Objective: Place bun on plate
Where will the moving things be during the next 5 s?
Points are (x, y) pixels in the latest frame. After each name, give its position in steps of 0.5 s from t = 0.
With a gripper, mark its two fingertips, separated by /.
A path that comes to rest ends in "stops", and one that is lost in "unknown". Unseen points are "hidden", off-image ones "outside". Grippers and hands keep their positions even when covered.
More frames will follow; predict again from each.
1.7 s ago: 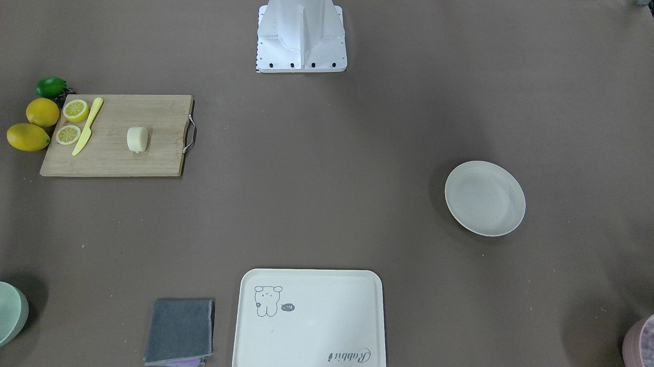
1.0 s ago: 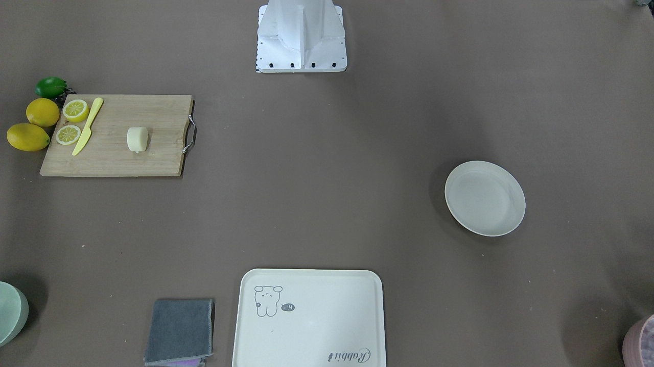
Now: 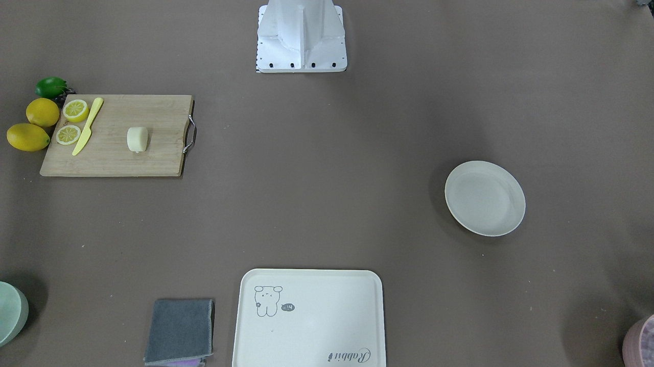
round white plate: (485, 198) (485, 198) (485, 198) (485, 198) (485, 198) (485, 198) (485, 198) (484, 198) (480, 200) (477, 202) (441, 197)
robot's left gripper: outside outside outside outside/(606, 188) (608, 214)/(564, 201) (578, 227)/(541, 212) (549, 223)/(516, 208) (529, 221)/(504, 208) (518, 219)/(507, 213) (518, 216)/(516, 215) (502, 209)/(500, 208)

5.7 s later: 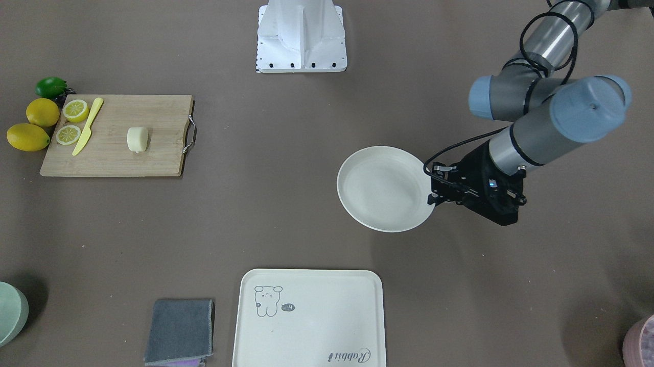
round white plate: (386, 189) (344, 168) (315, 156) (313, 158) stops
small pale bun: (137, 139) (137, 139) (137, 139) (137, 139) (137, 139) (137, 139) (137, 139) (137, 139) (137, 139) (137, 139) (153, 142)
robot's left gripper: (415, 199)/(413, 198) (369, 181)/(367, 180) (352, 167)/(350, 166) (383, 179)/(355, 164) (475, 212)/(437, 198) (551, 238)/(507, 224) (571, 240)/(527, 227) stops
robot's right gripper: outside outside outside outside (26, 186)/outside (78, 160)/(35, 169) (138, 145)/(101, 153) (164, 137)/(131, 144) (162, 137)/(129, 144) (157, 141)/(129, 146) (147, 142)/(135, 144)

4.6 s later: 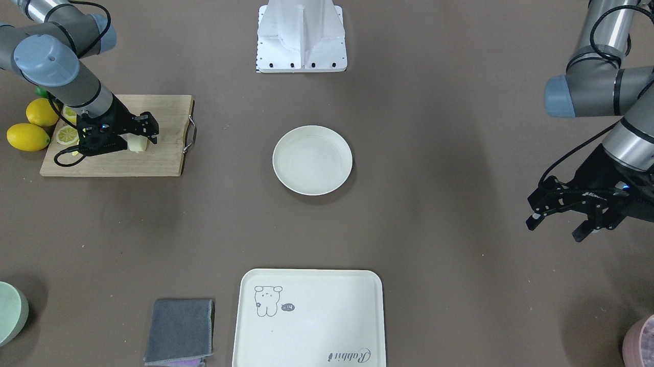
small pale bun: (137, 139) (155, 143) (173, 147) (191, 152) (234, 148) (279, 145) (305, 149) (311, 162) stops
robot's left gripper: (574, 238)/(531, 227) (574, 238)/(531, 227) (573, 238)/(530, 227) (572, 237)/(528, 225) (574, 229)/(532, 217) (563, 227)/(522, 214) (560, 227)/(519, 214) (561, 225)/(520, 212) (591, 230)/(549, 220) outside/(623, 228) outside
robot's right gripper: (157, 141)/(129, 146) (145, 142)/(137, 143) (147, 143)/(142, 144) (189, 156)/(185, 157) (250, 159)/(246, 160) (284, 147)/(280, 148) (309, 152)/(306, 153) (323, 148)/(300, 158) (313, 153)/(278, 169) (216, 195)/(175, 212) (79, 227)/(29, 242)

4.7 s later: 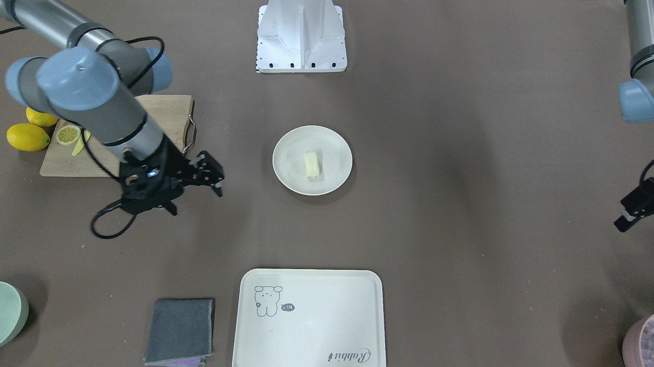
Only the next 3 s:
robot's right gripper: (160, 211)/(116, 228) (29, 226)/outside outside outside outside stops

